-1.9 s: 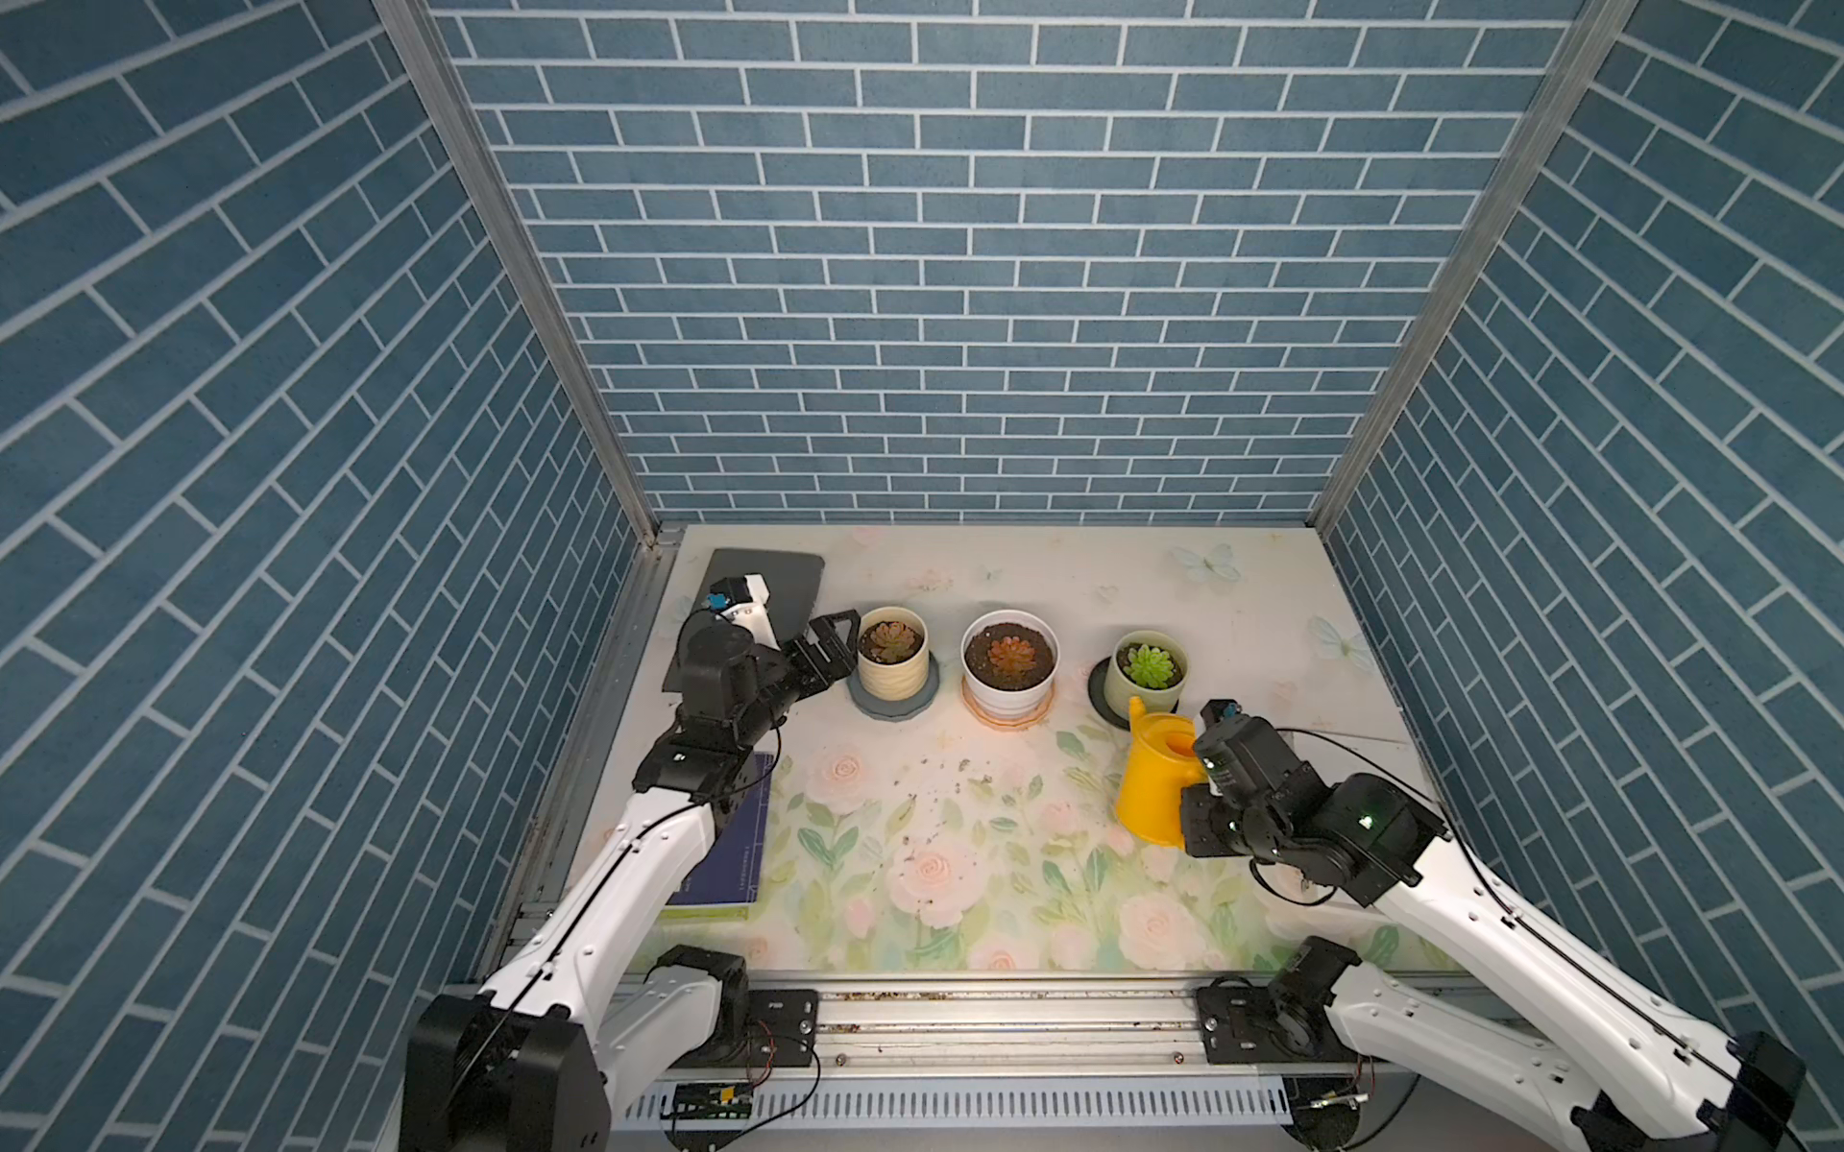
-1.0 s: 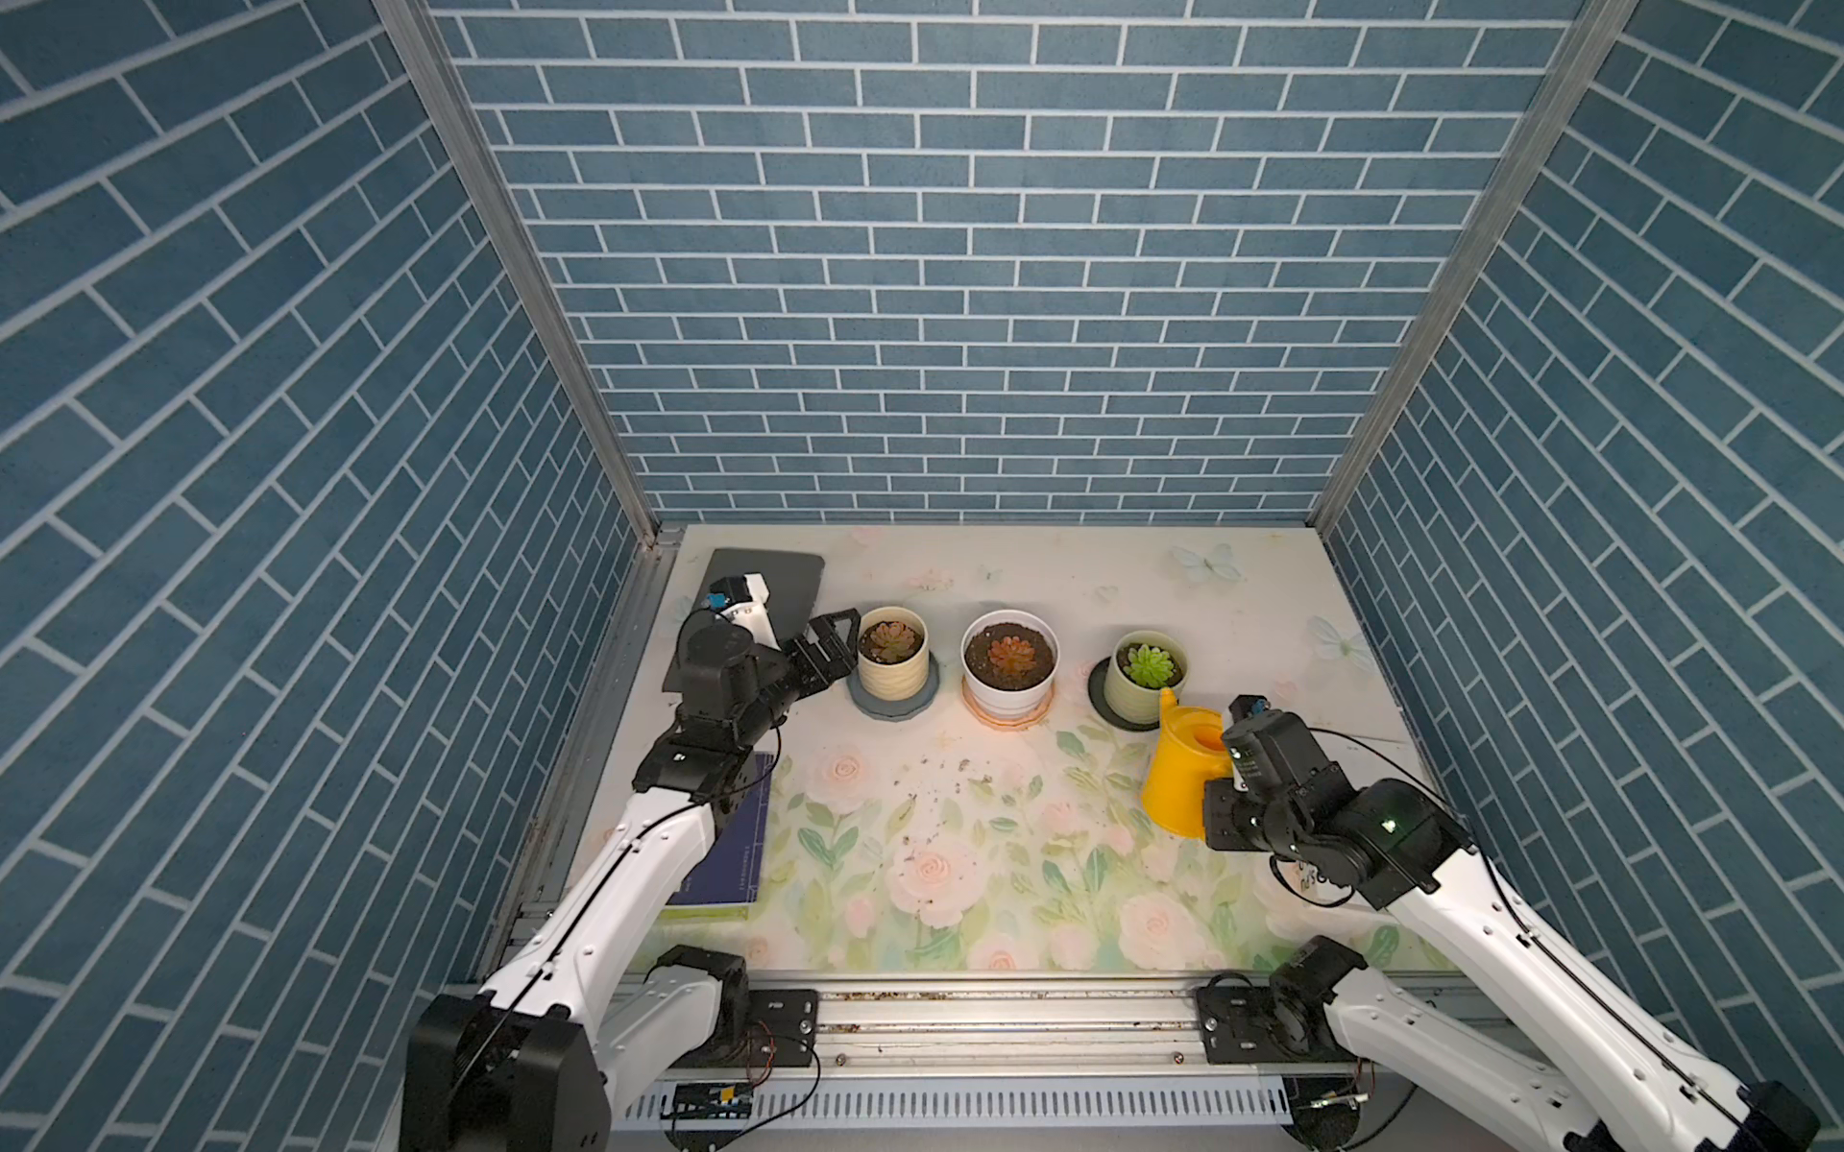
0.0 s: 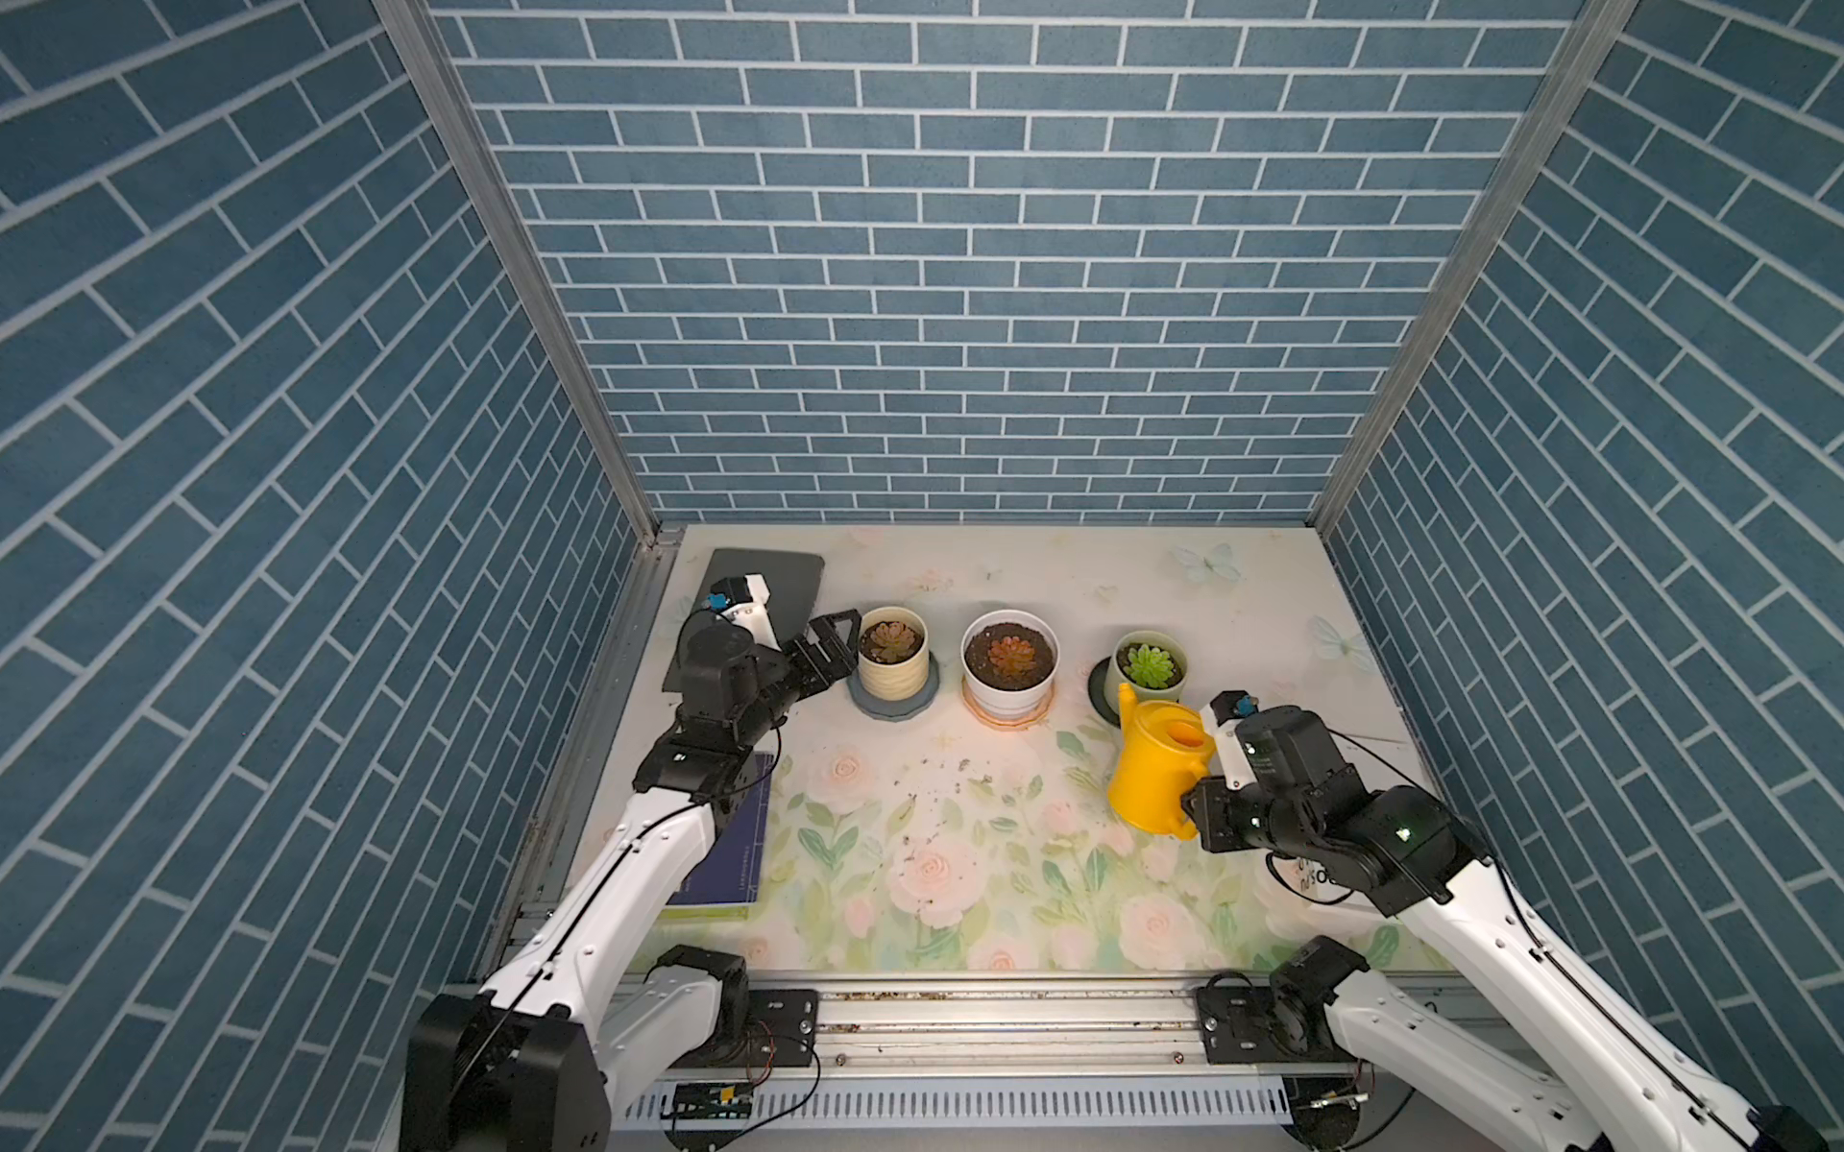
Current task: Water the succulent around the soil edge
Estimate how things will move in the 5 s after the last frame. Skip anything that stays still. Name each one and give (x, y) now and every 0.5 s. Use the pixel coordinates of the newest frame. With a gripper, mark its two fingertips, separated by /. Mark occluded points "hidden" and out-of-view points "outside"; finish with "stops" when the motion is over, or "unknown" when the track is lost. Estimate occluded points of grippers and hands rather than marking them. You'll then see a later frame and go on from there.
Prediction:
yellow watering can: (1158, 766) (1114, 758) (1072, 750) (1039, 745) (1008, 743) (969, 736) (932, 735) (921, 727) (929, 717) (921, 730) (917, 744)
right gripper: (1187, 801)/(1199, 792) (1146, 793)/(1157, 781) (1103, 784)/(1115, 773) (1070, 777)/(1082, 766) (1042, 773)/(1053, 761) (1002, 761)/(1014, 750) (963, 756)/(975, 745) (948, 750)/(959, 738) (950, 743)/(961, 732) (943, 753)/(955, 742) (942, 765)/(954, 753)

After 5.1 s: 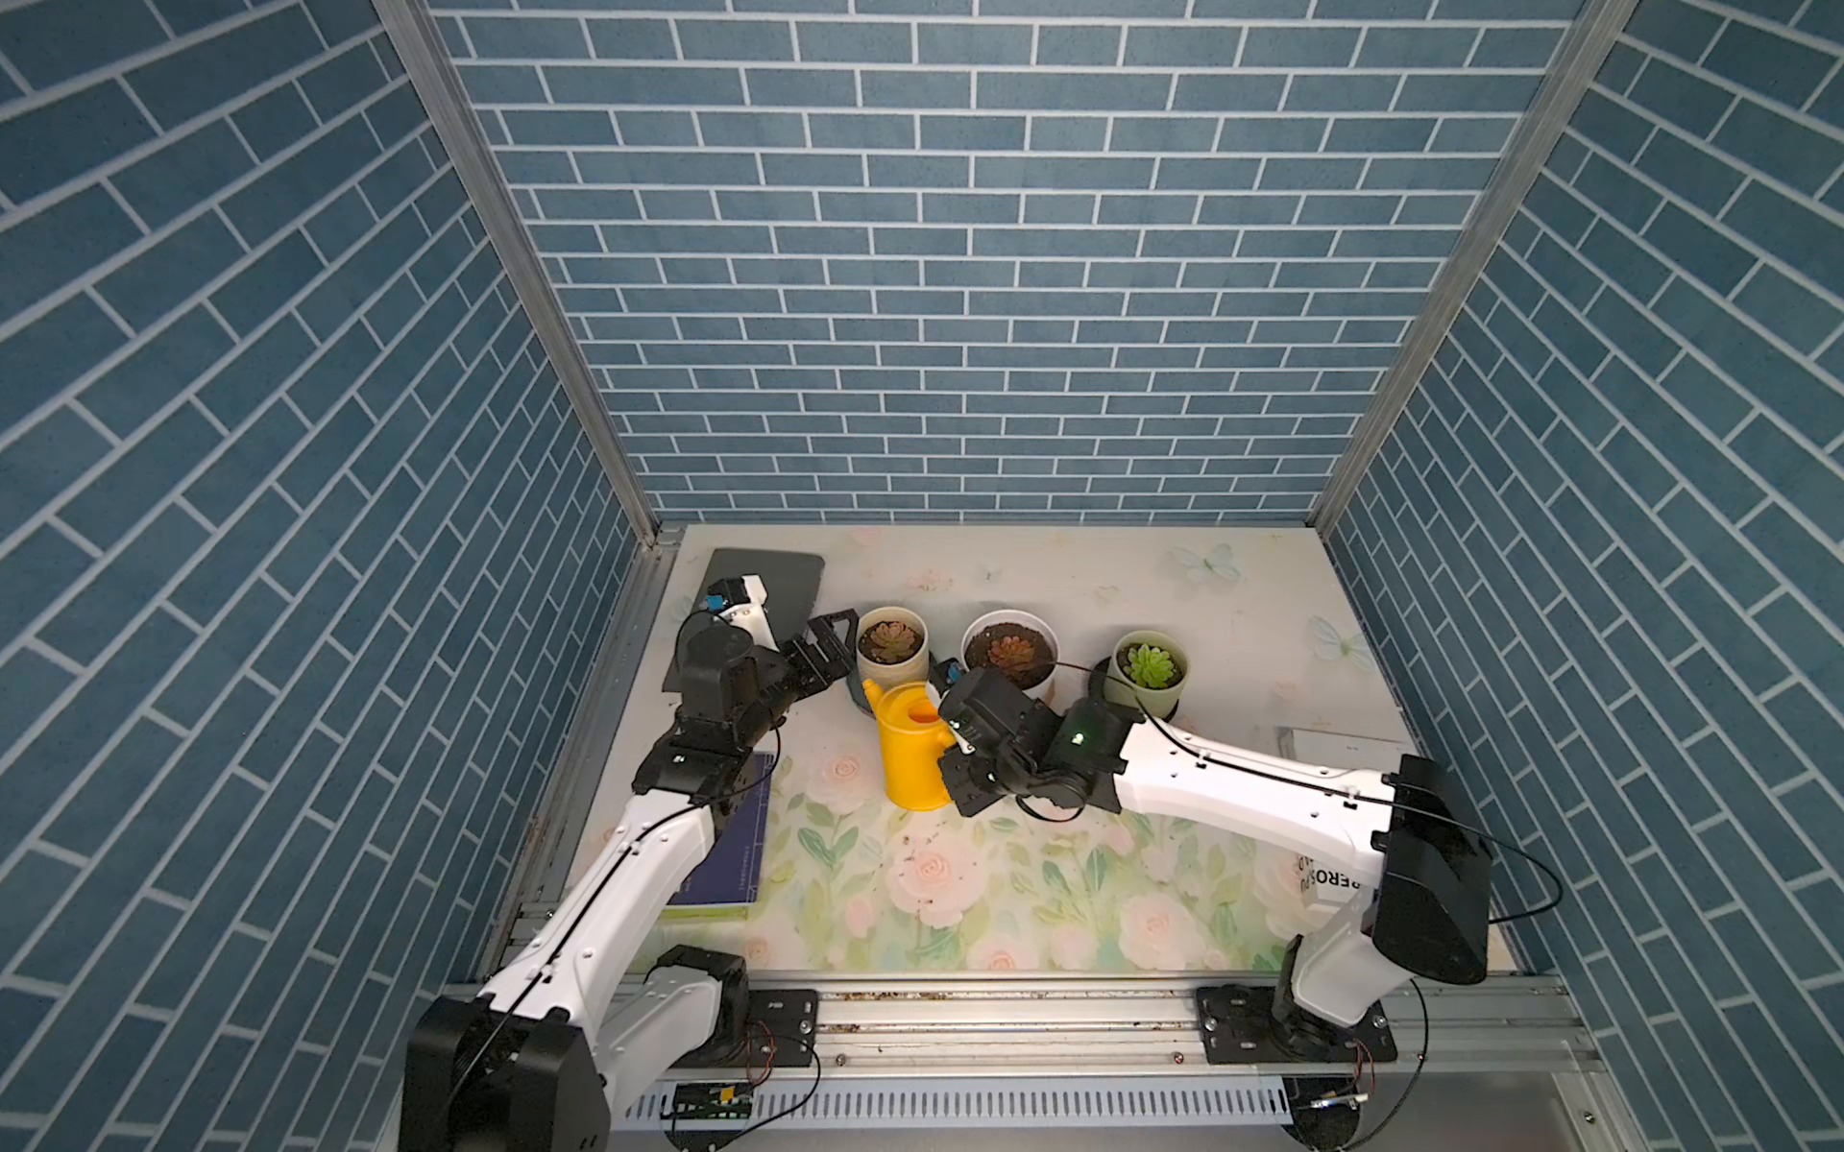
yellow watering can: (916, 746) (988, 756) (1055, 769) (1089, 769) (1040, 775) (1054, 777) (1131, 786) (1172, 788) (1149, 777) (1089, 775) (1063, 795)
right gripper: (942, 766)/(954, 755) (1020, 791)/(1031, 780) (1083, 806)/(1095, 795) (1115, 812)/(1126, 801) (1072, 815)/(1083, 804) (1084, 821)/(1096, 810) (1156, 831)/(1167, 822) (1194, 837)/(1205, 828) (1171, 830)/(1182, 822) (1118, 824)/(1130, 812) (1095, 835)/(1106, 824)

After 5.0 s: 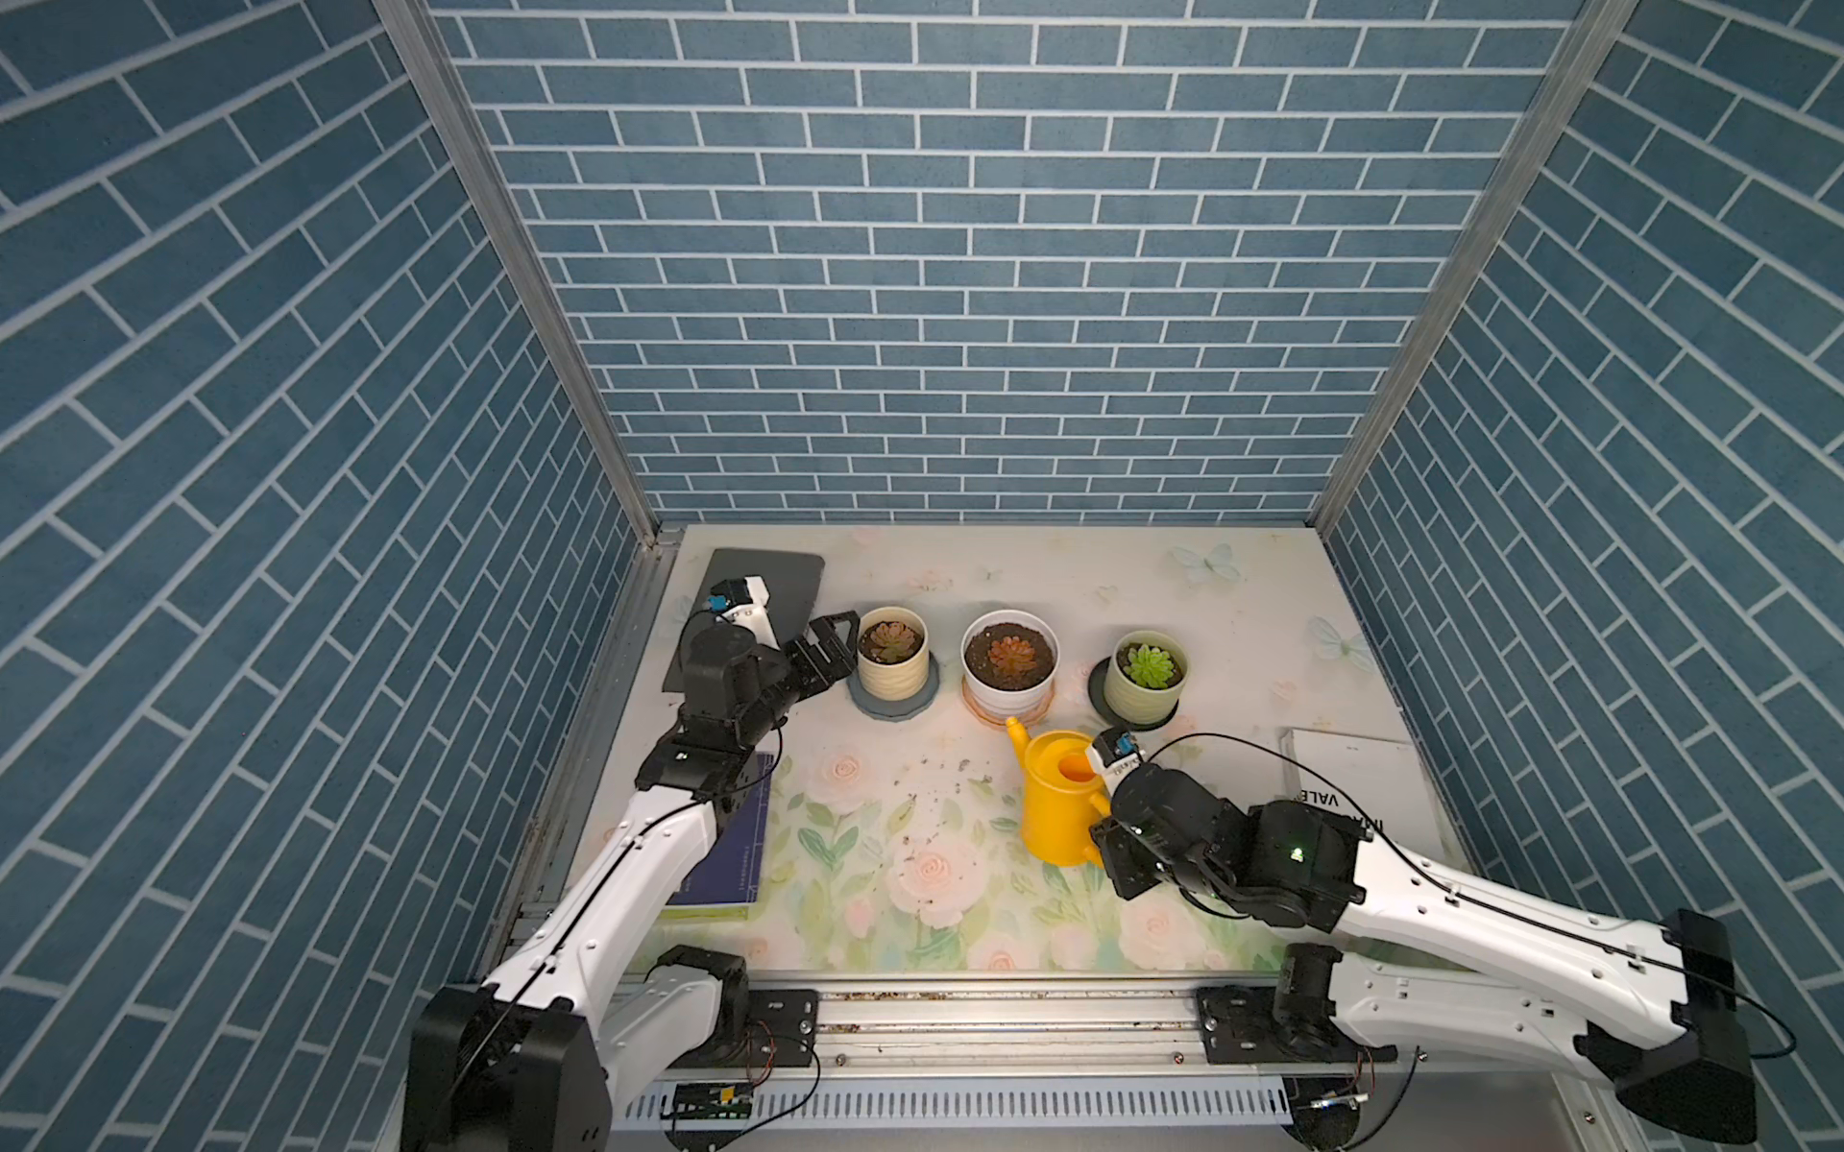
yellow watering can: (1063, 795) (997, 786) (936, 740) (927, 730) (938, 720) (920, 722) (970, 735) (1034, 723) (1046, 723) (1069, 734) (1106, 720)
right gripper: (1095, 835)/(1106, 824) (1032, 821)/(1043, 809) (967, 765)/(978, 754) (955, 756)/(967, 744) (962, 745)/(973, 733) (945, 738)/(957, 727) (993, 743)/(1005, 731) (1059, 721)/(1071, 709) (1069, 711)/(1080, 700) (1092, 726)/(1103, 714) (1126, 714)/(1138, 703)

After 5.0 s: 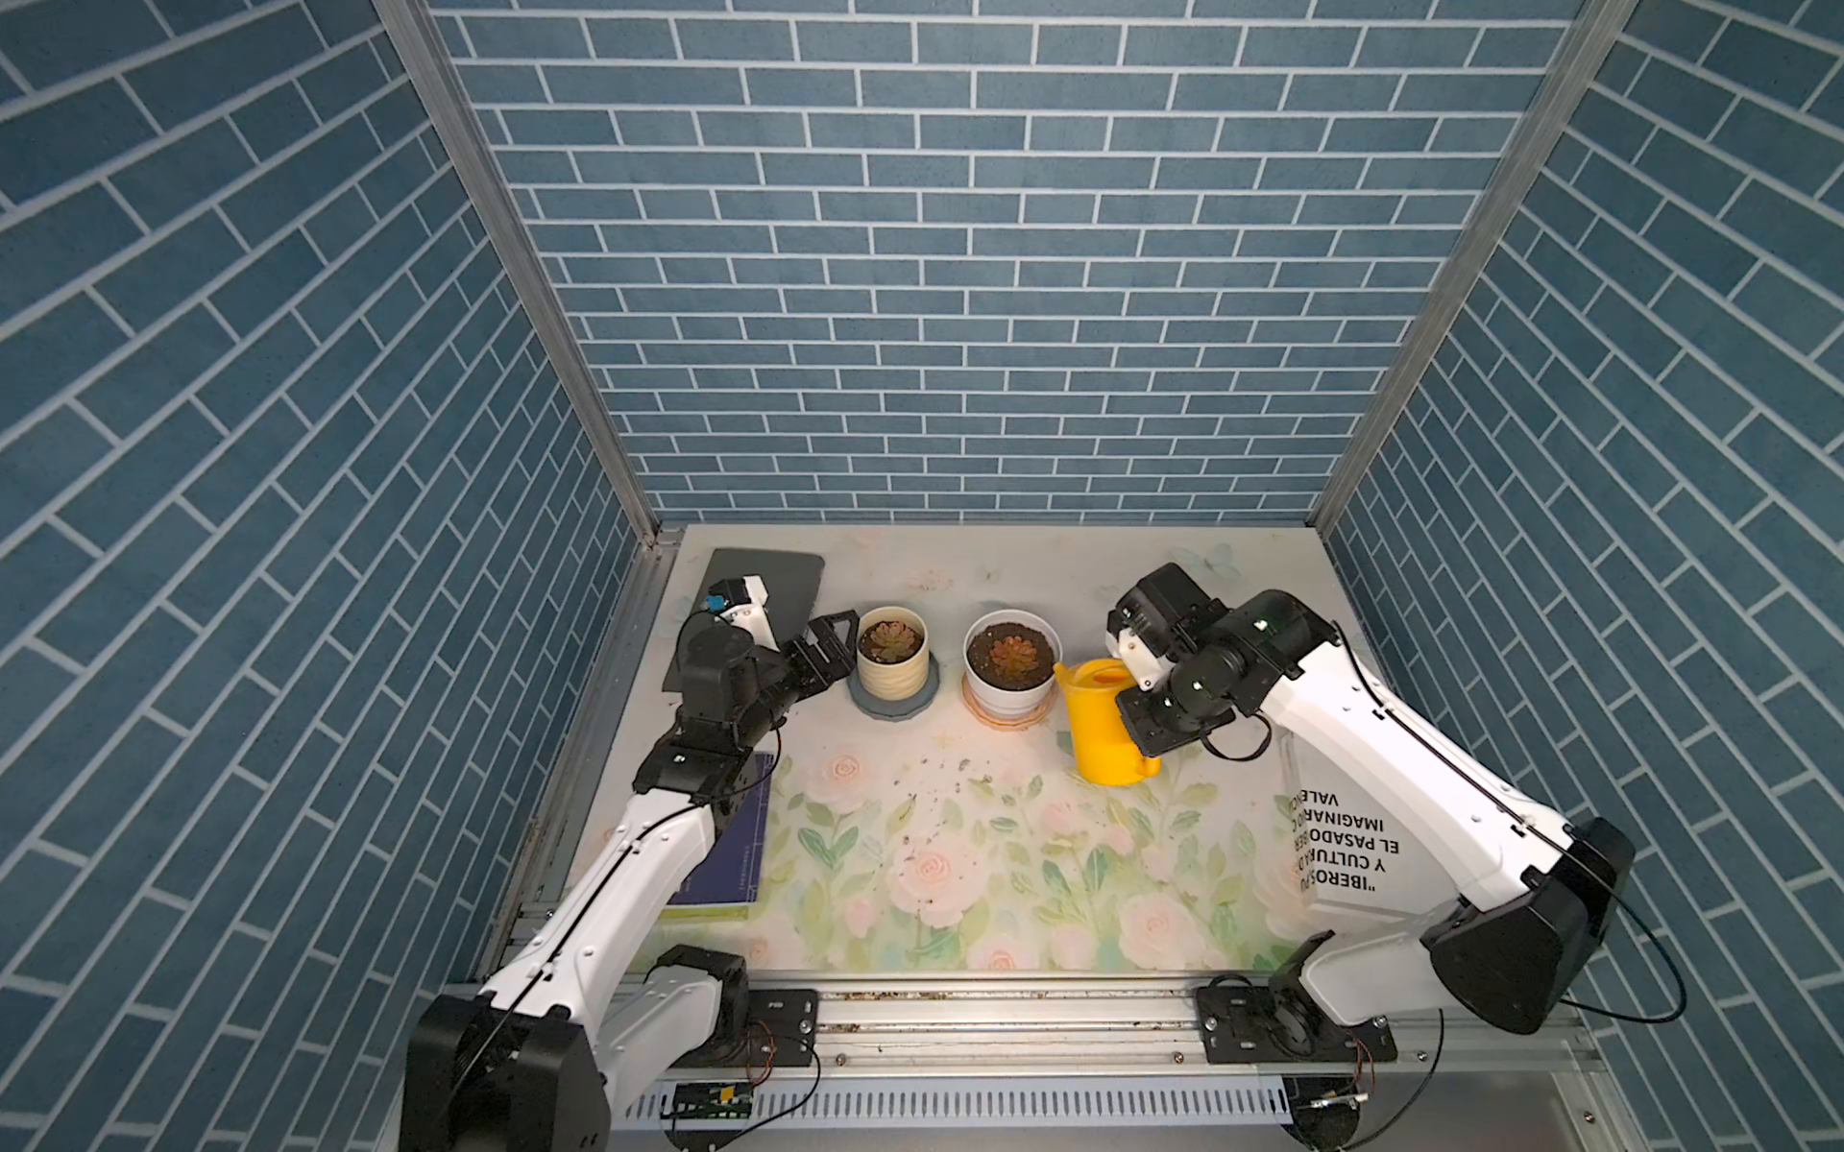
yellow watering can: (1106, 720) (1126, 723) (1173, 746) (1184, 748) (1114, 746) (1045, 760) (1038, 782) stops
left gripper: (856, 611)/(856, 662) (856, 611)/(856, 662) (856, 611)/(856, 662) (855, 611)/(855, 662) (853, 611)/(853, 662) (851, 608)/(851, 662) (848, 605)/(848, 660) (845, 607)/(847, 660) (831, 604)/(837, 658) (753, 619)/(781, 671) (686, 657)/(756, 657)
right gripper: (1126, 714)/(1138, 703) (1147, 720)/(1158, 708) (1193, 748)/(1204, 736) (1204, 758)/(1215, 747) (1143, 776)/(1154, 764) (1070, 808)/(1081, 796) (1068, 833)/(1080, 824) (1063, 836)/(1086, 827) (1057, 822)/(1103, 806) (1093, 720)/(1142, 715) (1176, 604)/(1243, 616)

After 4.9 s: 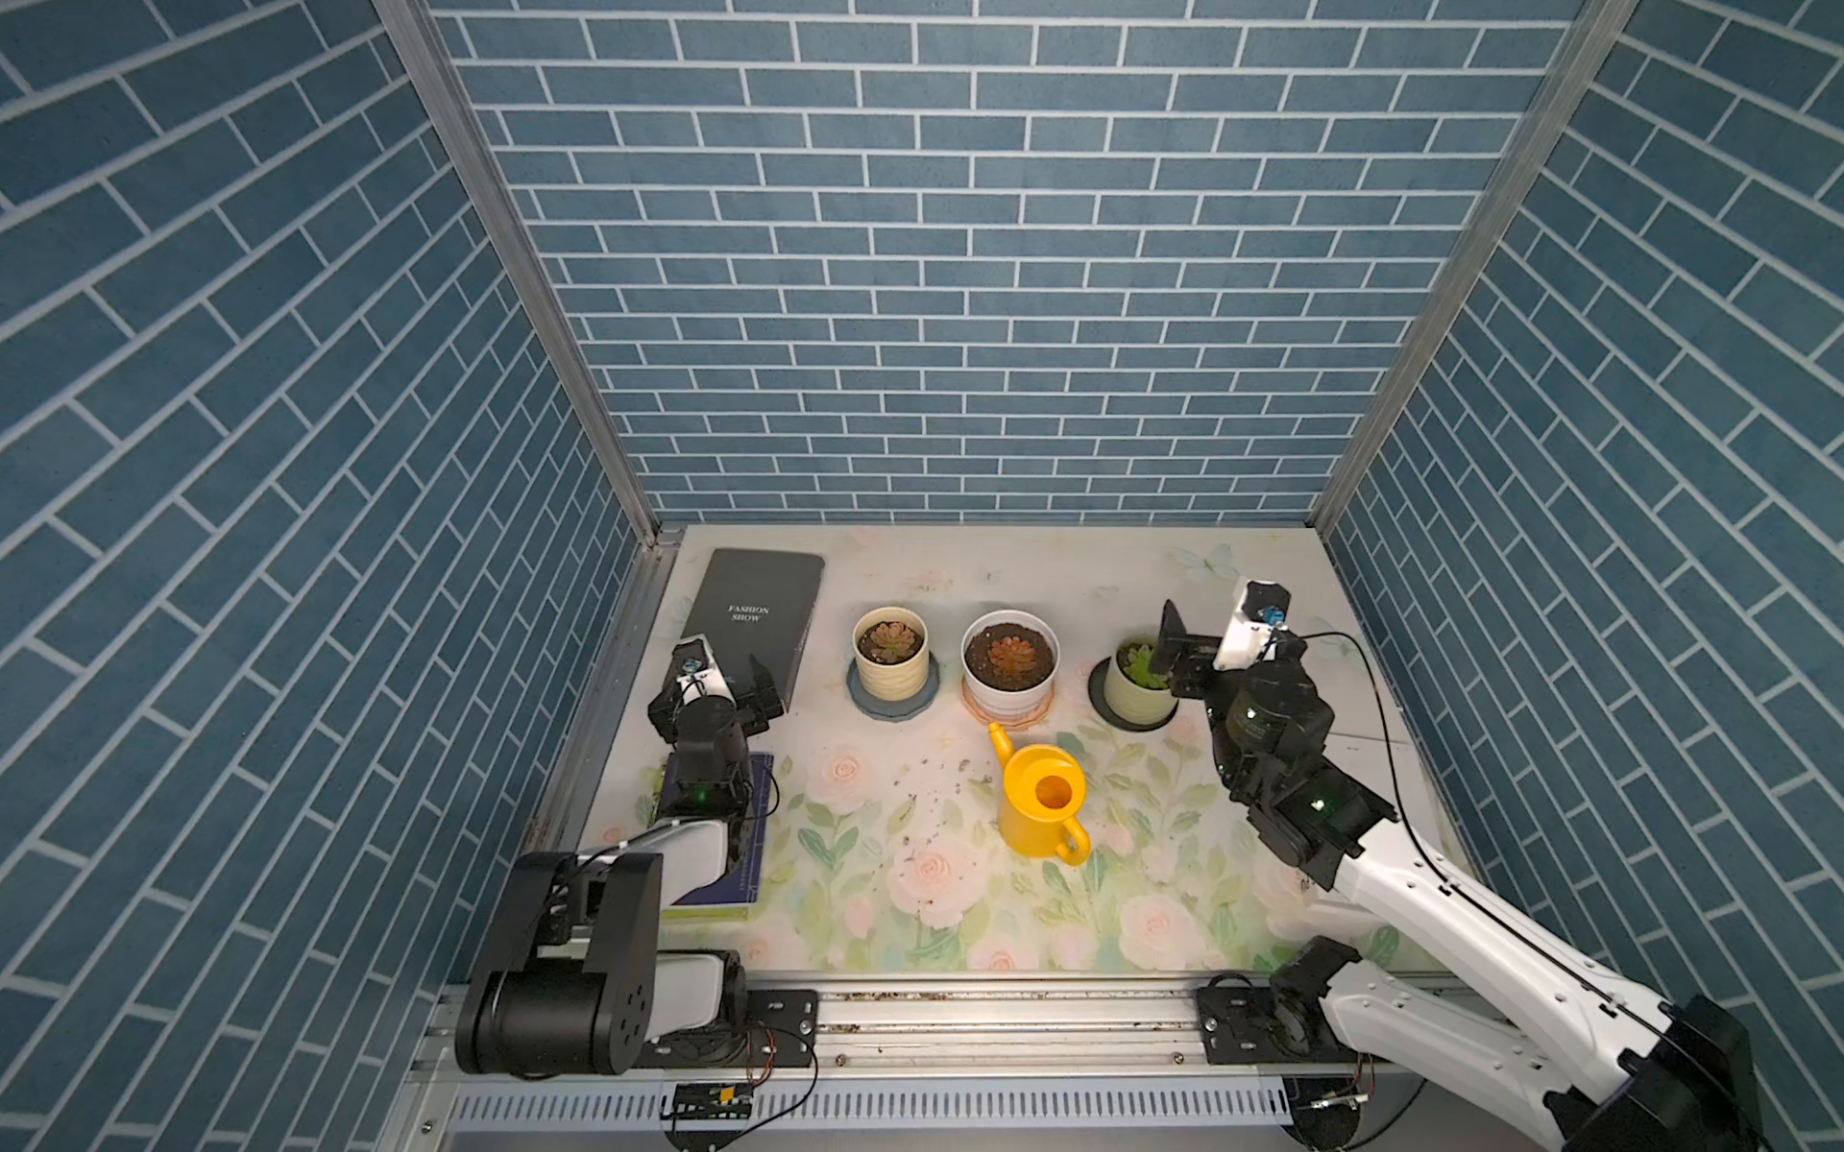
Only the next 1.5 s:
right gripper: (1167, 599)/(1233, 611) (1237, 636)/(1309, 650) (1250, 677)/(1325, 688) (1238, 669)/(1313, 676)

